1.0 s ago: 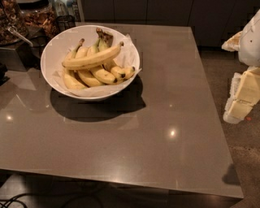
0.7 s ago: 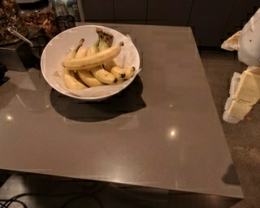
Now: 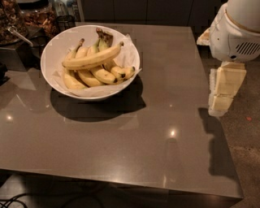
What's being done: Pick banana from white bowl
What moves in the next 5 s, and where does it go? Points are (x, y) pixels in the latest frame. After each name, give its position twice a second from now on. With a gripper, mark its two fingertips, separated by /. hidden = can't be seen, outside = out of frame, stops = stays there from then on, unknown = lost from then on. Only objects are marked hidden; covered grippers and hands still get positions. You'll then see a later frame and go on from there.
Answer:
robot gripper: (215, 114)/(198, 43) (204, 109)/(188, 39) (173, 94)/(164, 29) (153, 88)/(146, 25) (142, 82)/(137, 22) (120, 72)/(117, 18) (100, 66)/(99, 19) (91, 69)/(91, 26) (91, 75)/(89, 35) (92, 71)/(91, 51) (94, 70)/(92, 55)

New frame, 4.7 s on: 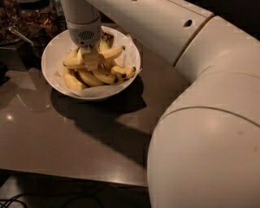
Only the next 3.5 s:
yellow banana: (94, 59) (95, 59) (95, 58) (100, 59) (103, 60) (107, 62) (115, 67) (120, 70)
robot gripper: (93, 70)/(91, 56) (94, 70)/(93, 55) (95, 69)/(95, 55) (101, 72)/(100, 56) (104, 73)/(103, 56) (107, 76)/(107, 58) (114, 81)/(115, 63) (118, 85)/(119, 66)

